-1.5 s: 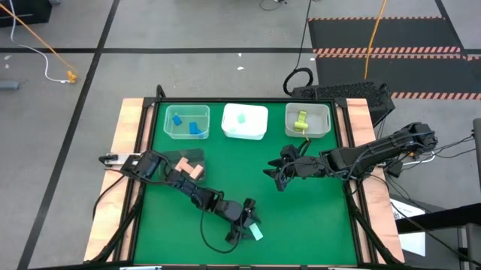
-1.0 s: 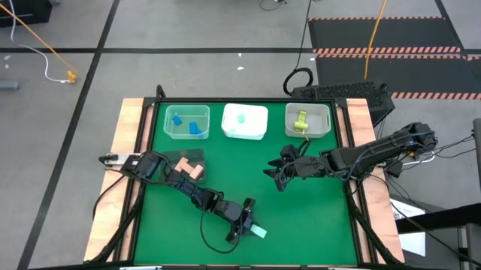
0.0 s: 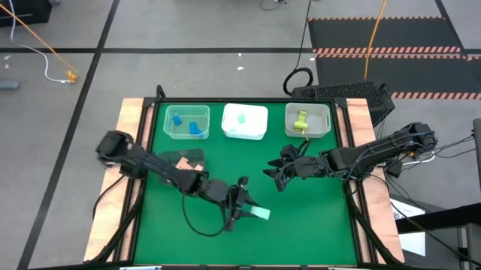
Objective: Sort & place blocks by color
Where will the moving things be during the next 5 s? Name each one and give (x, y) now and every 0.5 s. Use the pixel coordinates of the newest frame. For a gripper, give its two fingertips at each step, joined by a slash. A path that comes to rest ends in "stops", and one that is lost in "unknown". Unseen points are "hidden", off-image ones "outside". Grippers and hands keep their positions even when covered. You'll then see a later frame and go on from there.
mint green block: (260, 213) (253, 196) (245, 179) (238, 187) (238, 187) (238, 187) (238, 187) (238, 184) (243, 168) hidden (238, 123)
robot's left gripper: (261, 210)/(259, 217) (251, 200)/(250, 208) (242, 173)/(246, 180) (243, 160)/(243, 161) (231, 168)/(233, 172) (231, 178)/(237, 186) (233, 180)/(240, 189) (234, 183)/(239, 190) (241, 177)/(244, 182) (241, 131)/(245, 135) (231, 109)/(235, 112)

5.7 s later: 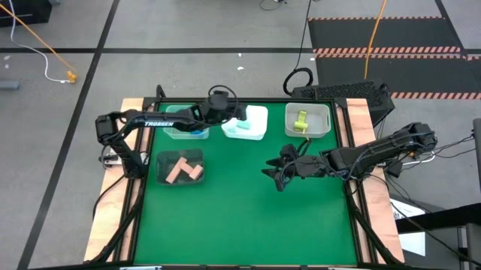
robot's left gripper: (237, 104)/(246, 105) (229, 105)/(237, 113) (177, 115)/(181, 123) (165, 119)/(168, 128) (191, 136)/(194, 145) (197, 145)/(197, 154) (198, 146)/(198, 156) (197, 146)/(197, 156) (191, 132)/(193, 140) (173, 106)/(179, 110) (126, 91)/(135, 89)
robot's right gripper: (262, 169)/(266, 162) (270, 156)/(273, 148) (289, 137)/(294, 129) (300, 136)/(305, 129) (292, 151)/(293, 145) (292, 152)/(293, 146) (292, 153)/(293, 146) (294, 149)/(295, 142) (313, 118)/(315, 114) (340, 99)/(344, 97) (348, 95)/(353, 94)

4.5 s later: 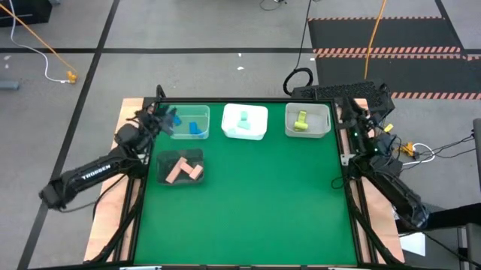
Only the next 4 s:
robot's left gripper: (173, 106)/(179, 110) (126, 91)/(135, 89) (112, 90)/(120, 89) stops

